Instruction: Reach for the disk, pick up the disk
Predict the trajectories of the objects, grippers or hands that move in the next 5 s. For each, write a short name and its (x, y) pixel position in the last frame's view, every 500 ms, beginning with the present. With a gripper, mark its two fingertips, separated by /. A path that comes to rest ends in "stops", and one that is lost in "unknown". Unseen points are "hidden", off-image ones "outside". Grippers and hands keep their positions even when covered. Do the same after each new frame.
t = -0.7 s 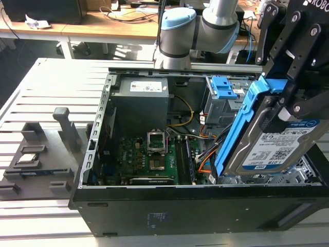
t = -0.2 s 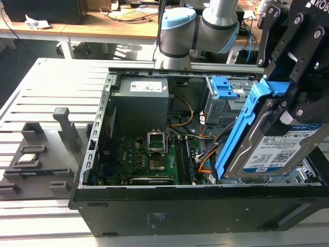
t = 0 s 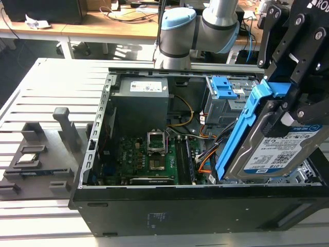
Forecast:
hard disk in blue caddy: (280, 135) (283, 139) (286, 144) (288, 148) (290, 152) (292, 157) (294, 161) (291, 151) (289, 142) (286, 132) (286, 128)
gripper: (259, 113)/(269, 131) (261, 117)/(272, 136) (263, 120)/(274, 140) (265, 125)/(276, 145) (268, 130)/(280, 151) (270, 135)/(283, 157) (272, 137)/(284, 160) (269, 130)/(281, 151) (266, 117)/(277, 136) (266, 110)/(276, 127) (268, 108)/(277, 123)

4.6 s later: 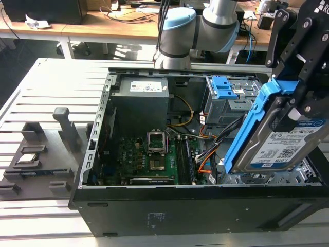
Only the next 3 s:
hard disk in blue caddy: (285, 130) (286, 127) (286, 124) (287, 121) (290, 125) (291, 128) (291, 128)
gripper: (266, 109)/(276, 126) (268, 107)/(278, 122) (270, 105)/(279, 119) (273, 102)/(281, 115) (276, 107)/(285, 120) (278, 110)/(287, 123) (278, 110)/(287, 123)

